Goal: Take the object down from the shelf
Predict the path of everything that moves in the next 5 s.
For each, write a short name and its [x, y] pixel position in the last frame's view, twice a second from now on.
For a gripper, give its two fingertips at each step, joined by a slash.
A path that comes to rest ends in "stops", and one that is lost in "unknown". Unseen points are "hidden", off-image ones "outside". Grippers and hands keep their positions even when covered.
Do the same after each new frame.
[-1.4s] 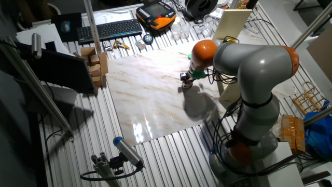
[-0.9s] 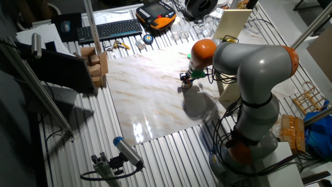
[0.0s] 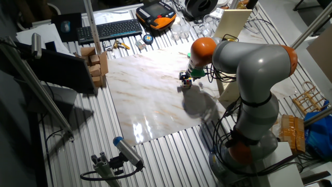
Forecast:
gripper: [182, 81]/[192, 80] [183, 77]/[193, 77] [185, 72]/[195, 72] [192, 69]/[197, 69] [197, 69]/[198, 69] [201, 68]/[201, 68] [207, 65]/[207, 65] [213, 64]/[213, 64] [217, 64]/[217, 64] [220, 63]/[220, 63] [222, 62]/[222, 62]

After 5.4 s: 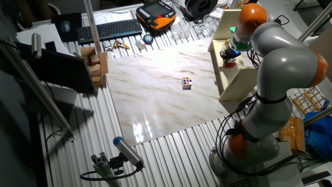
gripper: [224, 61]/[224, 61] [223, 61]/[223, 61] [222, 61]/[225, 61] [220, 61]/[228, 59] [218, 60]/[231, 59] [218, 60]/[231, 59] [219, 60]/[232, 58] [223, 60]/[236, 57] stops

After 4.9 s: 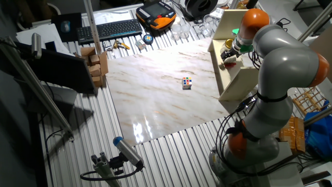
small red and white box: [230, 62] [230, 62] [230, 62] [230, 62] [230, 62] [230, 62] [230, 60] [226, 60] [219, 63] [213, 66] [211, 68]
gripper: [222, 60]/[235, 57] [222, 60]/[234, 57] [221, 60]/[234, 58] [221, 60]/[234, 58] [221, 60]/[233, 58] [222, 60]/[233, 58] [223, 59]/[233, 57] [219, 58]/[230, 57] [212, 60]/[224, 59] [206, 64]/[217, 64] [203, 66]/[214, 66]

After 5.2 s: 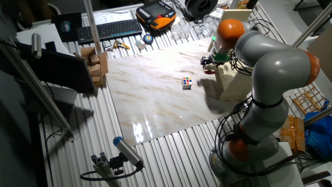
small red and white box: [210, 69] [210, 69] [210, 69] [209, 69] [205, 70] [201, 71] [199, 72] [198, 74] [198, 75] stops
gripper: [203, 66]/[214, 67] [203, 66]/[214, 67] [203, 66]/[214, 67] [203, 65]/[214, 68] [196, 66]/[207, 69] [194, 67]/[204, 69] [193, 69]/[204, 71] [193, 70]/[203, 72] [192, 71]/[203, 73] stops

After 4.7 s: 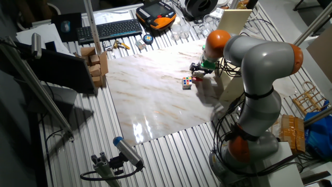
gripper: [192, 73]/[202, 74] [191, 73]/[202, 75] [191, 74]/[201, 76] [191, 74]/[201, 76] [191, 74]/[201, 76] [191, 75]/[201, 76] [191, 74]/[203, 76] [191, 71]/[204, 73] [193, 68]/[203, 69] [199, 63]/[204, 63] [208, 60]/[208, 60]

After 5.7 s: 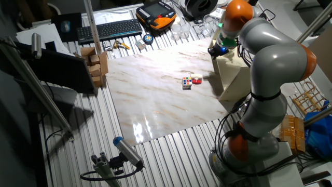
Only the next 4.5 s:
gripper: [212, 59]/[212, 59] [212, 59]/[212, 59] [213, 57]/[213, 57] [216, 52]/[216, 52] [221, 48]/[221, 48] [222, 47]/[225, 46] [222, 46]/[230, 44] [223, 45]/[235, 42] stops

